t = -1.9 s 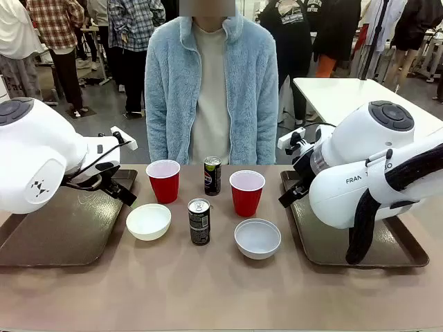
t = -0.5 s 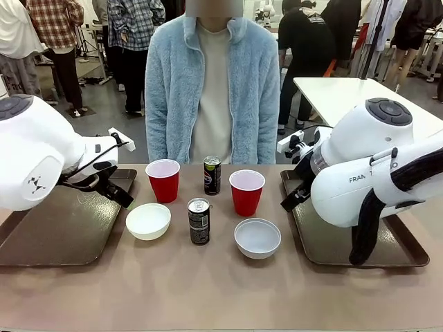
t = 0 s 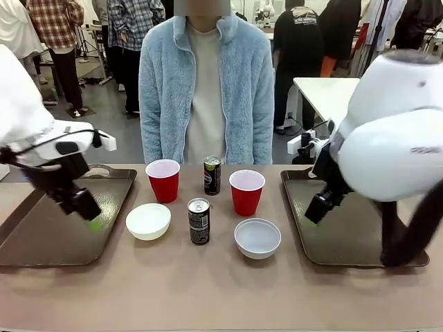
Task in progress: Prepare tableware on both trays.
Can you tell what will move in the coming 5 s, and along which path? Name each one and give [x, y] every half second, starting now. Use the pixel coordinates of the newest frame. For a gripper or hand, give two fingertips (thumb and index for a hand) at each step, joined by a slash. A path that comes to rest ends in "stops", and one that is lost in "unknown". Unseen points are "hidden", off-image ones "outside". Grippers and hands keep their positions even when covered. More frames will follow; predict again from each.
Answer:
red plastic cup: [246, 192] [246, 192] [246, 192] [246, 192] [246, 192] [246, 192] [246, 192] [243, 182] [225, 128] [224, 87] [293, 137]
hand on the right: outside outside outside outside outside [250, 166]/[261, 175] [240, 171]/[265, 187] [230, 175]/[255, 186] [212, 136]/[222, 149] [208, 97]/[223, 102] [276, 141]/[300, 145]
robot's left gripper: [101, 226]/[78, 211] [71, 233]/[47, 215] [76, 213]/[59, 208] [35, 177]/[31, 196] [8, 180]/[1, 202] outside outside [13, 176]/[4, 194] [59, 165]/[34, 166] [107, 177]/[80, 172] [123, 194]/[97, 188]
robot's right gripper: [332, 203]/[310, 223] [351, 208]/[327, 231] [357, 200]/[335, 210] [404, 200]/[394, 190] [429, 215]/[425, 200] [436, 221]/[431, 206] stops

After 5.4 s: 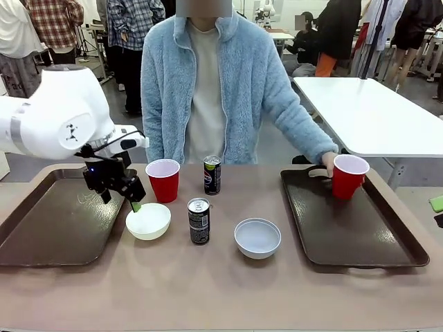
red plastic cup: [163, 181] [163, 181] [163, 181] [163, 181] [163, 181] [159, 177] [125, 176] [66, 182] [66, 188] stops
white bowl: [149, 221] [149, 221] [149, 221] [147, 223] [143, 212] [106, 198] [65, 203] [49, 222] [42, 236] [54, 226] [66, 221]
hand on the left: outside outside outside outside [163, 150]/[144, 173] [164, 156]/[140, 174] [139, 169]/[108, 178] [84, 176]/[54, 176] [70, 145]/[63, 144] outside outside
hand on the right: [330, 176]/[363, 180] [328, 143]/[332, 147] outside outside outside outside outside outside outside outside outside
robot's left gripper: [136, 208]/[109, 200] [138, 218]/[124, 213] [140, 220]/[128, 217] [135, 219]/[133, 219] [127, 212]/[126, 211] [102, 181]/[100, 181] [39, 198]/[38, 198] [32, 228]/[30, 228] [23, 236]/[21, 236] [38, 223]/[37, 222] [48, 220]/[47, 220]

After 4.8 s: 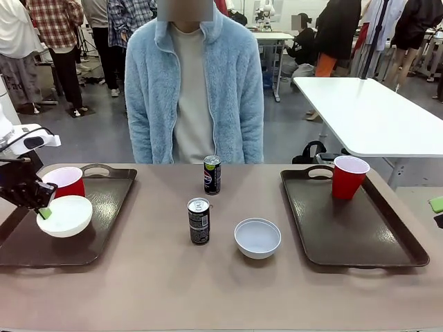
black Pepsi can: [213, 176] [213, 176] [213, 176] [213, 176] [213, 176] [213, 176] [211, 154] [209, 119] [224, 105] [297, 170] [332, 199]
white bowl: [64, 216] [66, 226] [66, 231] stops
hand on the right: outside outside outside outside [233, 150]/[233, 155] [211, 165]/[213, 171] [206, 148]/[202, 155] [212, 109]/[198, 117] [229, 93]/[213, 101] [288, 163]/[294, 165] [317, 196]/[337, 194]
robot's left gripper: [47, 216]/[45, 216] [58, 227]/[39, 228] [61, 220]/[35, 220] [55, 205]/[24, 205] [55, 201]/[22, 201] [54, 190]/[23, 195] [17, 152]/outside outside outside outside outside
robot's right gripper: [437, 223]/[431, 207] [437, 223]/[431, 207] [437, 223]/[431, 207] [437, 223]/[431, 207] [437, 223]/[431, 207] [438, 214]/[429, 199] [414, 170]/[392, 153] [359, 173]/[328, 165] [340, 184]/[305, 184] [360, 199]/[323, 201] [438, 213]/[396, 219]

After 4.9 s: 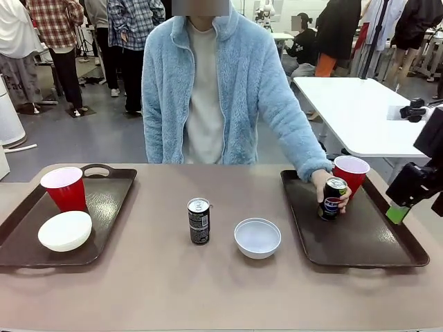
black Pepsi can: [199, 221] [199, 221] [199, 221] [199, 221] [199, 221] [199, 221] [199, 221] [199, 221] [197, 149] [176, 122] [129, 148]
hand on the left: outside outside outside outside outside outside [193, 171]/[178, 181] [213, 218]/[198, 228] [206, 137]/[199, 156] [186, 110]/[179, 126] [139, 144]/[123, 149]
hand on the right: [320, 201]/[342, 199] [305, 178]/[318, 176] outside outside outside outside outside outside outside outside outside
robot's right gripper: [434, 212]/[392, 218] [438, 213]/[396, 219] [398, 212]/[356, 221] [309, 211]/[270, 216] [300, 212]/[262, 214] [299, 217]/[261, 220] [285, 225]/[250, 229] [294, 226]/[258, 235] [336, 233]/[298, 245] [331, 233]/[293, 242] [305, 227]/[269, 230]

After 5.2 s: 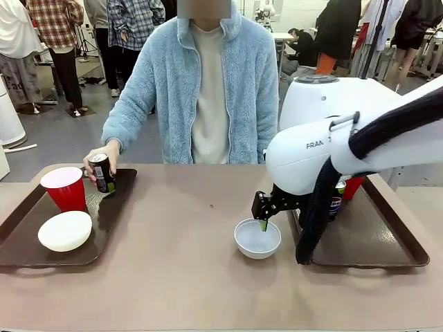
pale blue-grey bowl: [258, 238] [258, 238] [257, 238] [263, 233] [280, 218] [303, 207] [354, 214] [360, 217] [350, 225] [346, 234] [346, 239]
hand on the left: [113, 173]/[91, 173] [110, 167]/[95, 166] [106, 149]/[101, 146] outside outside outside outside outside outside outside outside
robot's right gripper: [300, 226]/[264, 228] [284, 238]/[270, 238] [279, 241]/[275, 241] [276, 238]/[274, 238] [280, 210]/[277, 210] [334, 209]/[331, 209] [386, 212]/[383, 212] [387, 212]/[383, 212] [370, 222]/[367, 222] [368, 235]/[361, 235] [371, 232]/[351, 231]

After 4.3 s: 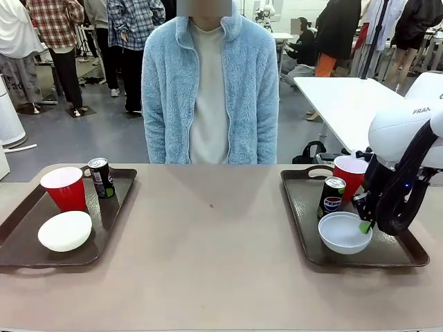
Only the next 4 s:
pale blue-grey bowl: [345, 232] [346, 237] [347, 242] stops
robot's right gripper: [366, 230]/[364, 230] [378, 234]/[350, 233] [377, 220]/[349, 220] [401, 197]/[361, 197] [400, 202]/[361, 201] [400, 202]/[361, 201] [402, 171]/[373, 154] [433, 170]/[422, 139] outside/[442, 154]

